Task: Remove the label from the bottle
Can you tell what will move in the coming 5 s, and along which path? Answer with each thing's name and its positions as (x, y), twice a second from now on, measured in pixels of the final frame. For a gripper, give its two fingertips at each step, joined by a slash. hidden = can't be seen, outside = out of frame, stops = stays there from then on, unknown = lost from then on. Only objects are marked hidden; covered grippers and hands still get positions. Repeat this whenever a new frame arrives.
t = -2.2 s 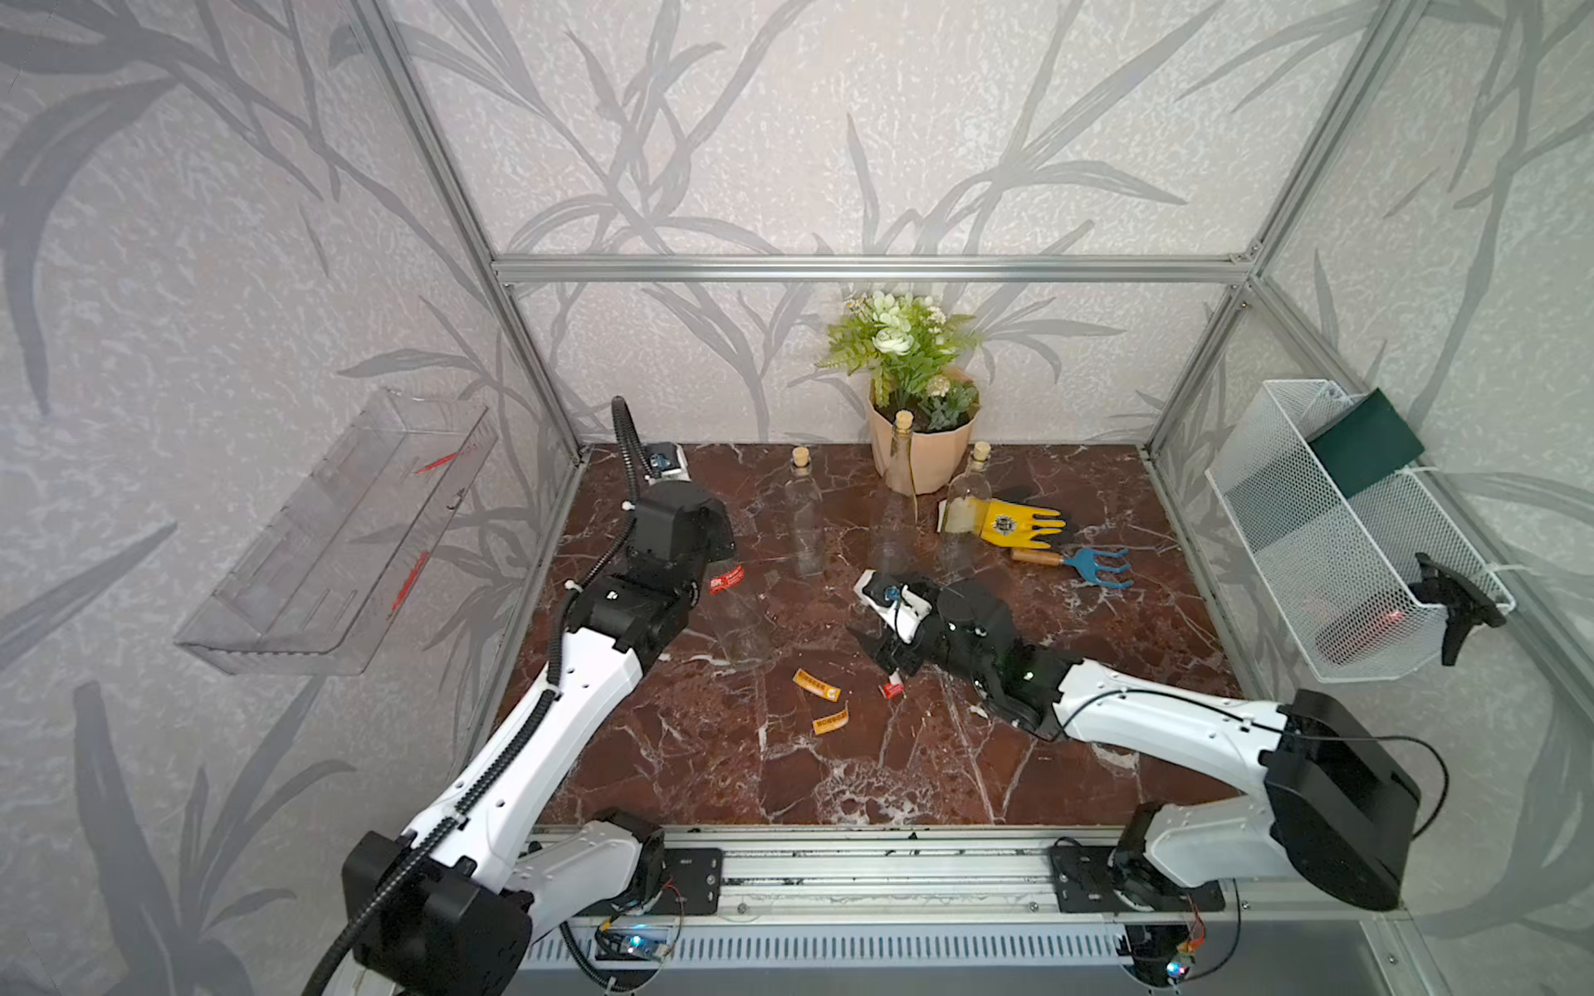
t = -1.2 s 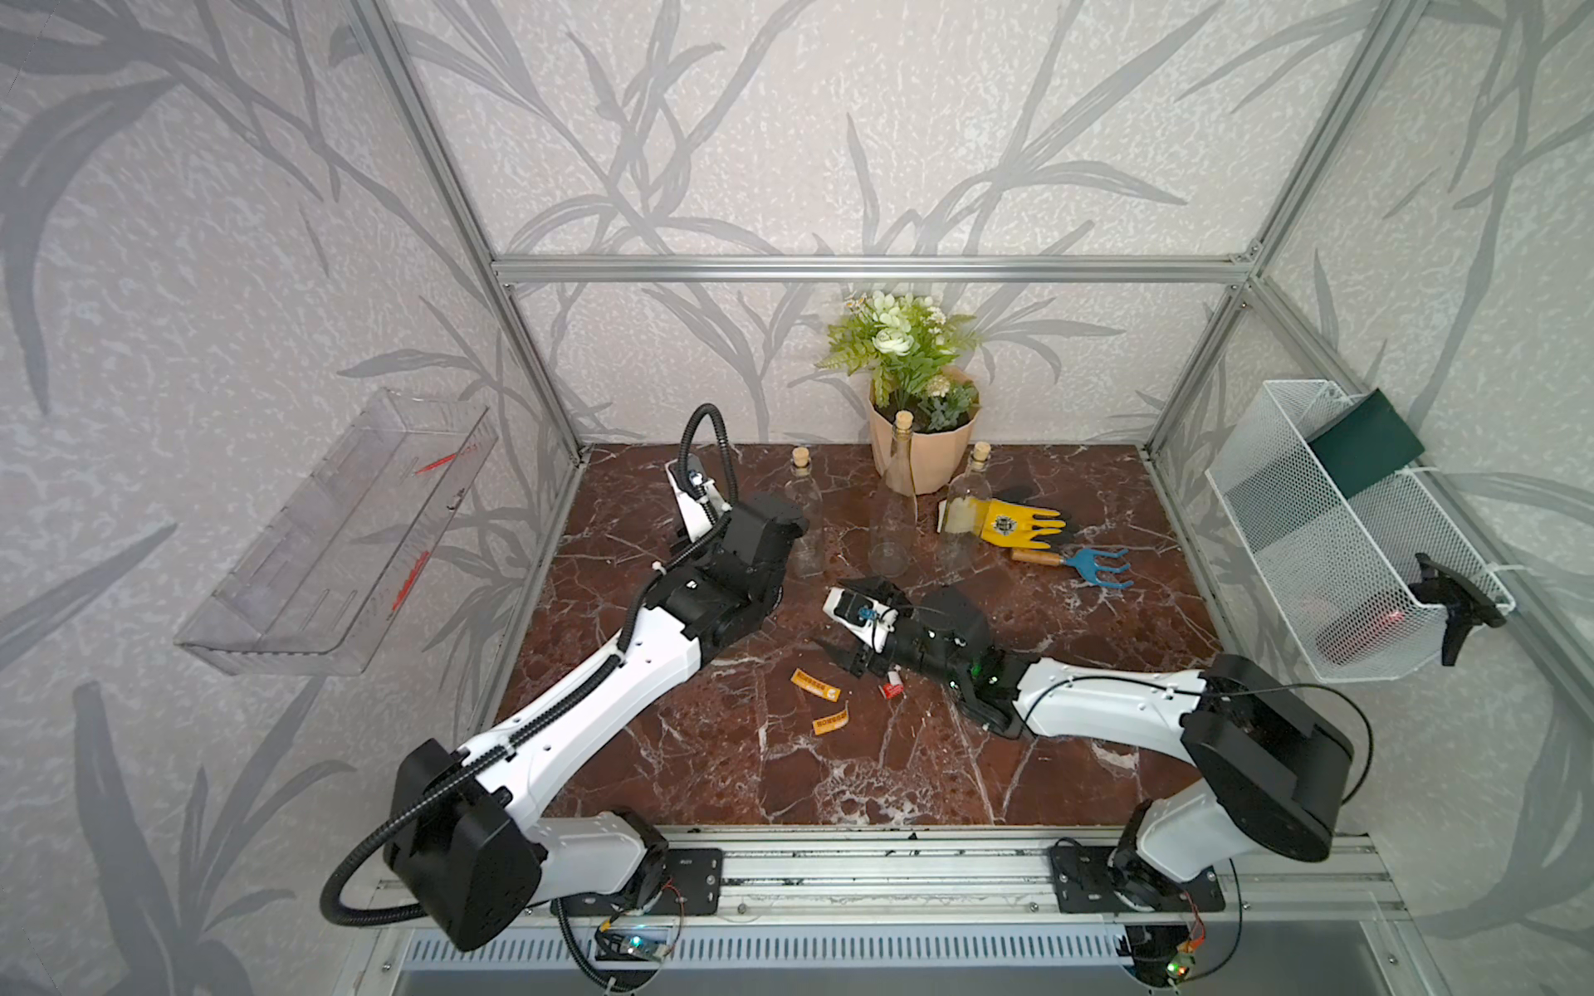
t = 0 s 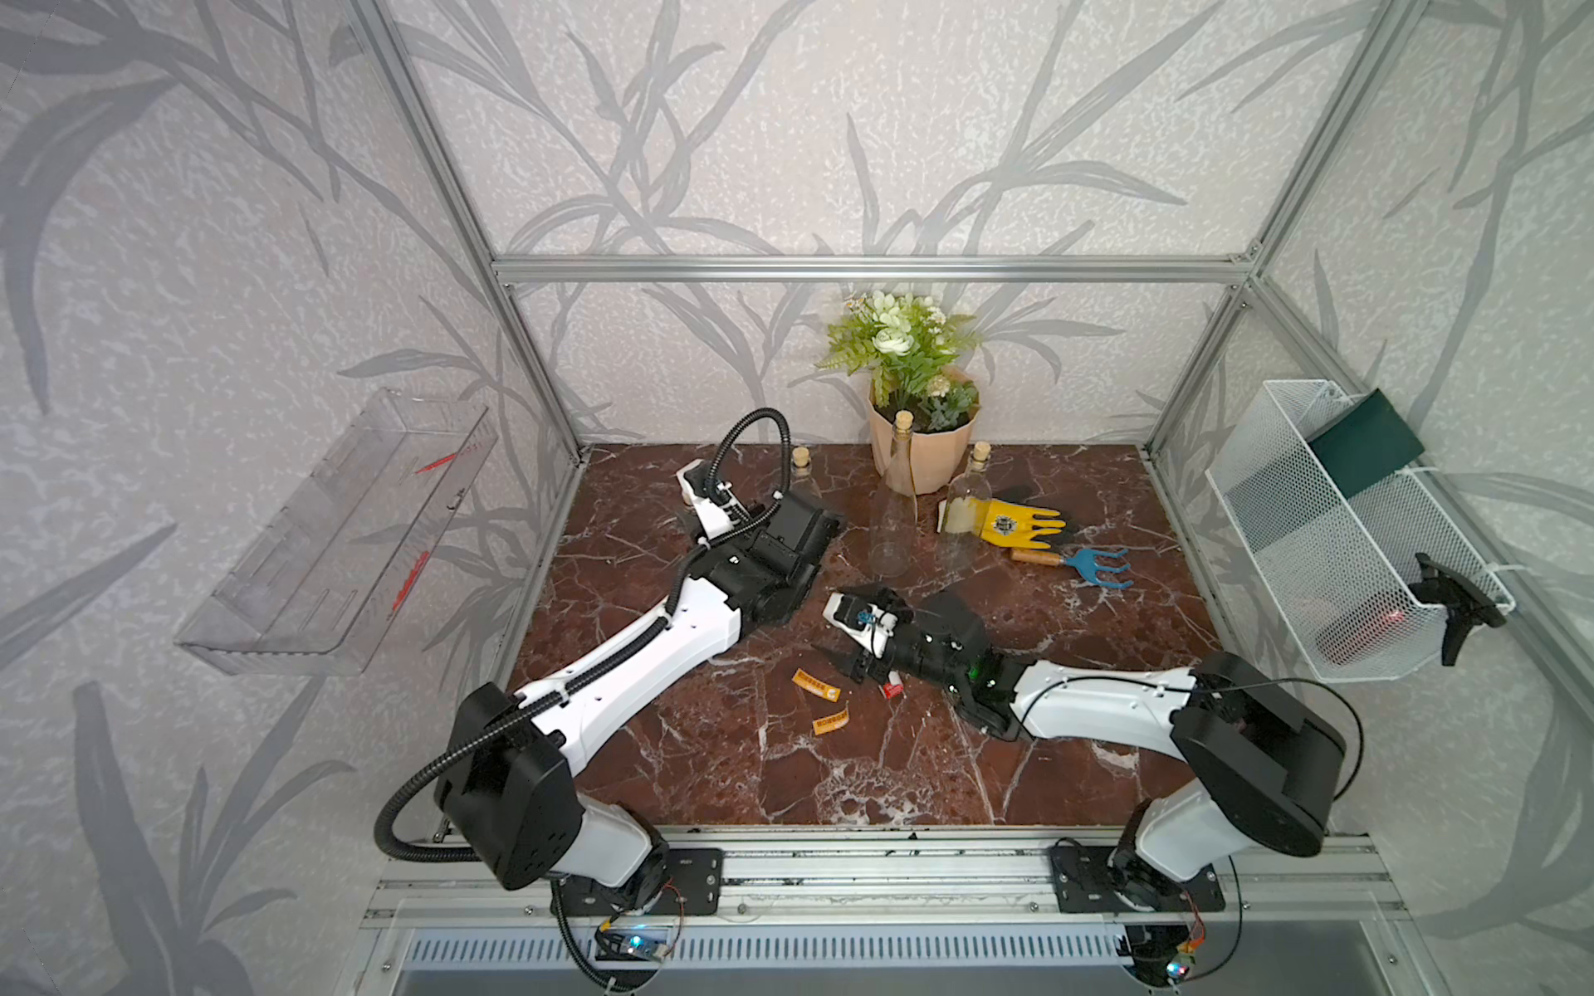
robot's left gripper: (682, 513)/(700, 501) (677, 518)/(708, 497) (675, 518)/(725, 499) (682, 510)/(738, 504) (694, 506)/(736, 505) (691, 502)/(712, 499) (676, 514)/(698, 510) stops
robot's right gripper: (813, 645)/(837, 593) (813, 646)/(837, 594) (809, 642)/(833, 589) (807, 640)/(830, 587) (807, 643)/(830, 589) (807, 643)/(830, 589) (796, 624)/(815, 586) (761, 607)/(773, 588) (725, 605)/(736, 586) (715, 598)/(724, 585) (715, 591)/(723, 579)

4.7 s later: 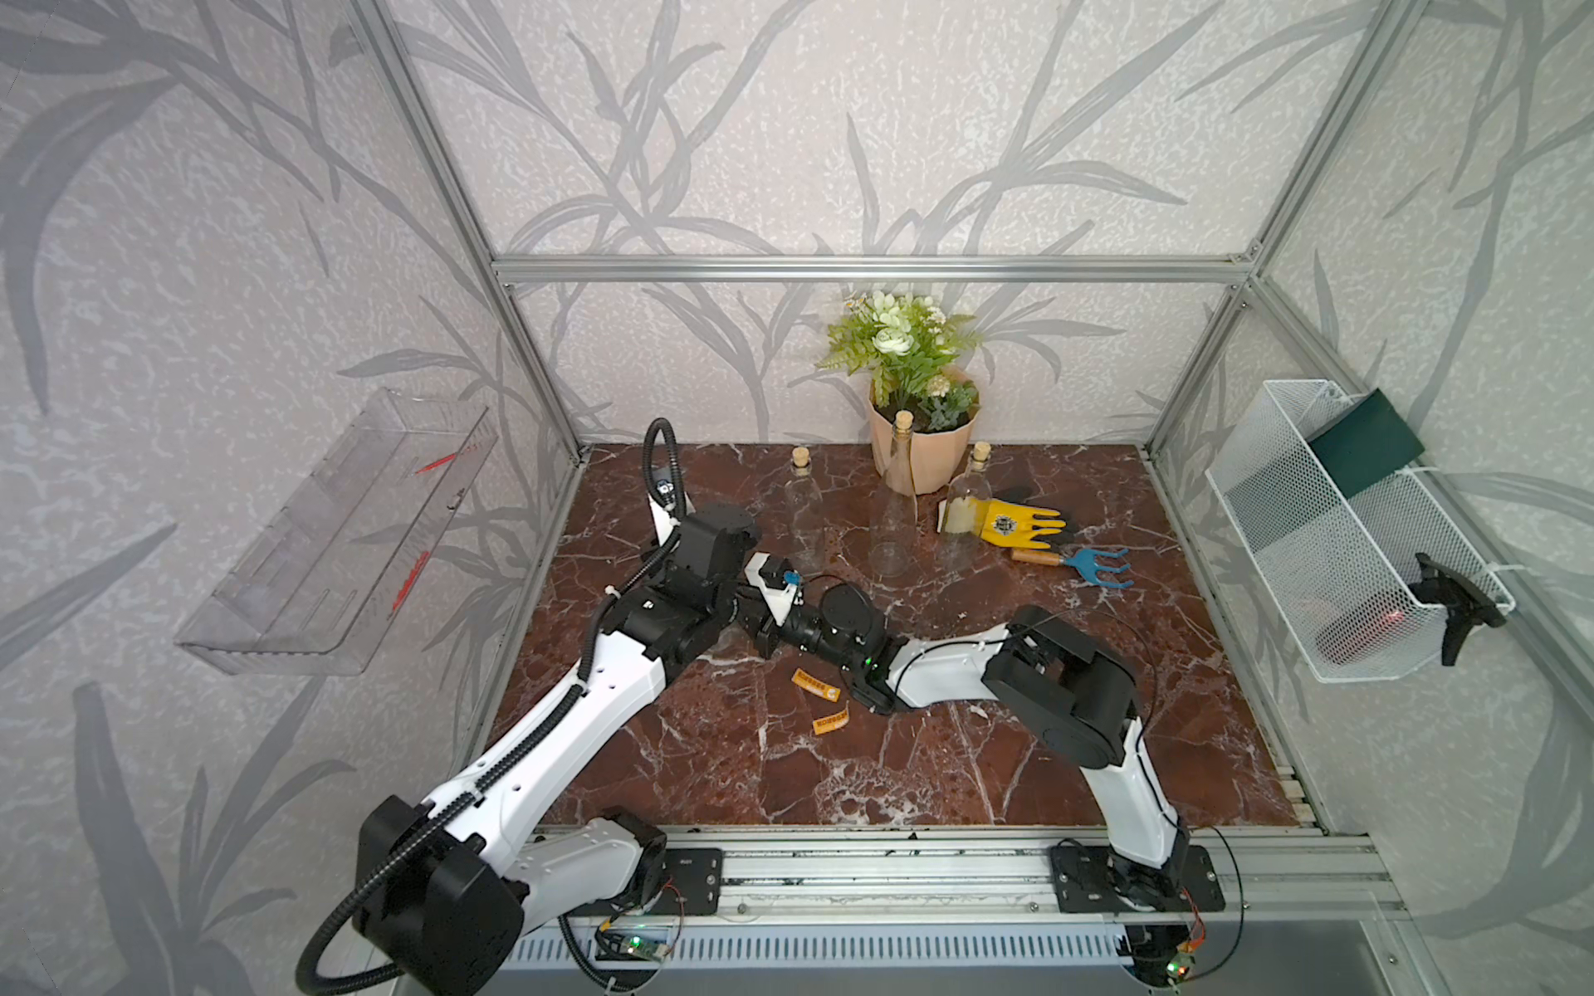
robot's left gripper: (668, 525)/(689, 517) (669, 525)/(690, 517) (669, 525)/(691, 517) (671, 525)/(692, 517) (670, 526)/(691, 518) (669, 527)/(691, 519) (669, 527)/(691, 519) (671, 527)/(693, 519) (678, 525)/(699, 518) (694, 527)/(716, 524) (698, 529)/(720, 529)
robot's right gripper: (714, 594)/(723, 582) (714, 590)/(722, 578) (715, 587)/(723, 576) (713, 581)/(719, 574) (716, 578)/(717, 577) (717, 577)/(718, 575) (725, 574)/(725, 573) (734, 572)/(735, 571) (735, 576)/(736, 575) stops

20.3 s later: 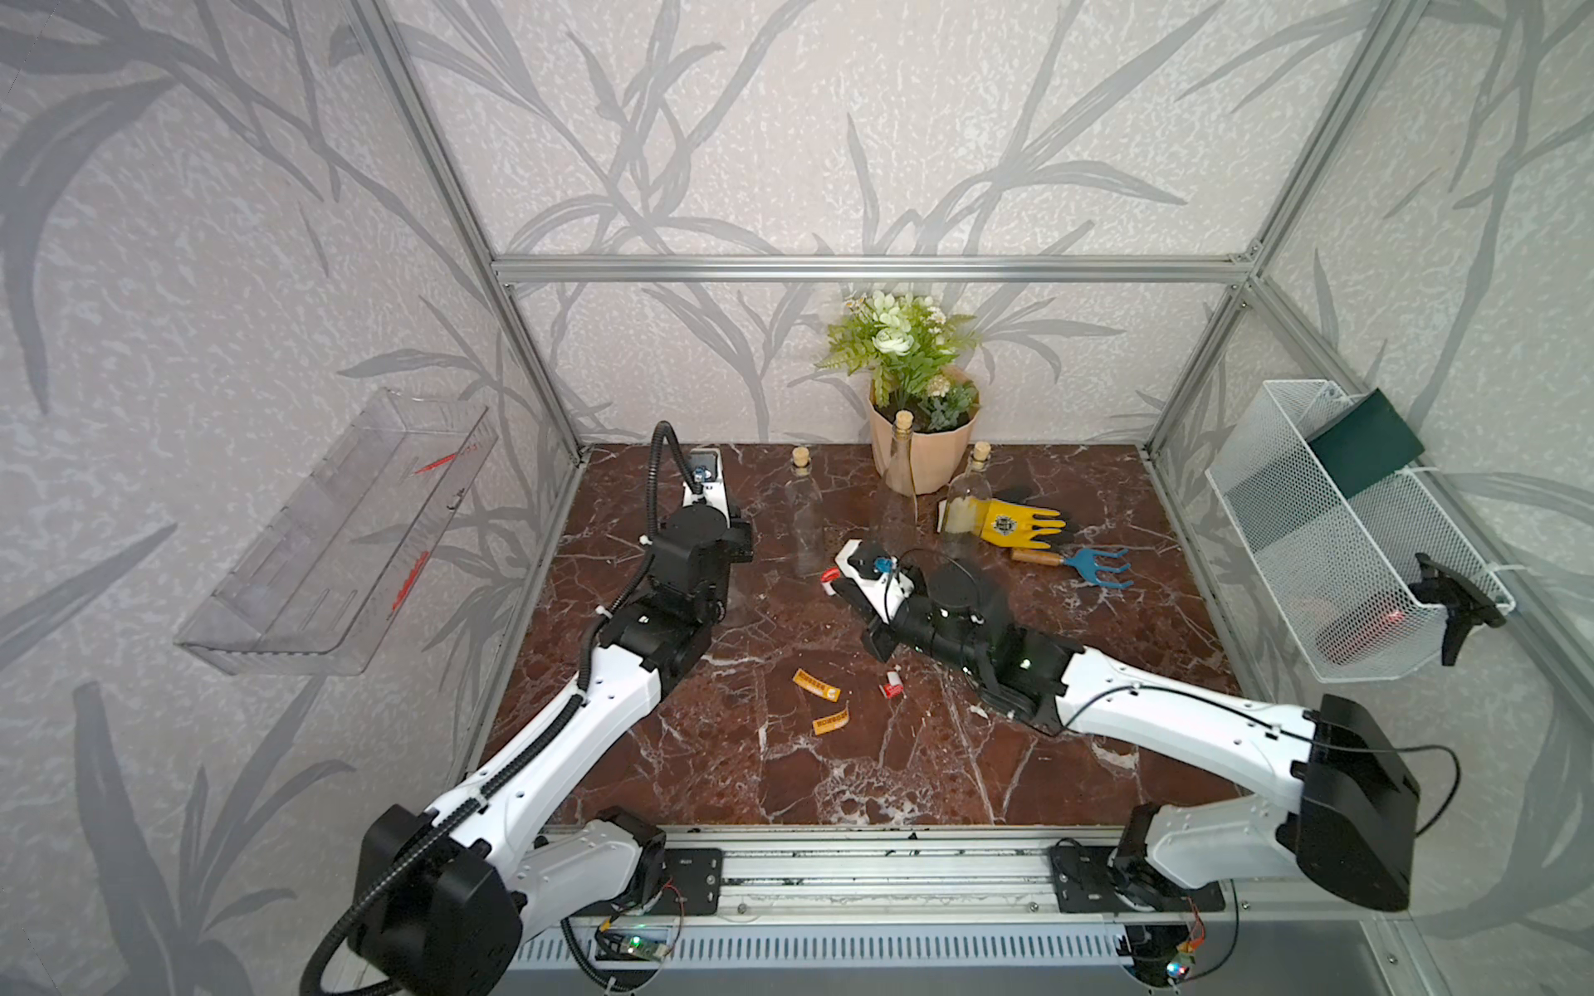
clear glass bottle with cork: (725, 585) (726, 548) (727, 527) stops
red label: (829, 580) (869, 617) (872, 625) (873, 631) (874, 632) (876, 637) (881, 659) (884, 683) stops
robot's left gripper: (702, 490)/(725, 490) (692, 453)/(713, 452) (702, 442)/(723, 441) (707, 448)/(727, 448) (707, 448)/(727, 448) (706, 449)/(726, 448) (705, 449)/(727, 448) (691, 442)/(730, 442) (674, 439)/(733, 438) (660, 453)/(727, 452) (689, 515)/(753, 516)
robot's right gripper: (833, 585)/(834, 584) (873, 624)/(874, 623) (871, 630)/(872, 629) (870, 632)/(871, 631) (873, 636)/(874, 635) (873, 636)/(874, 635) (872, 638)/(873, 637) (874, 638)/(874, 637) (873, 638)/(874, 636) (872, 635)/(873, 634) (886, 646)/(887, 645)

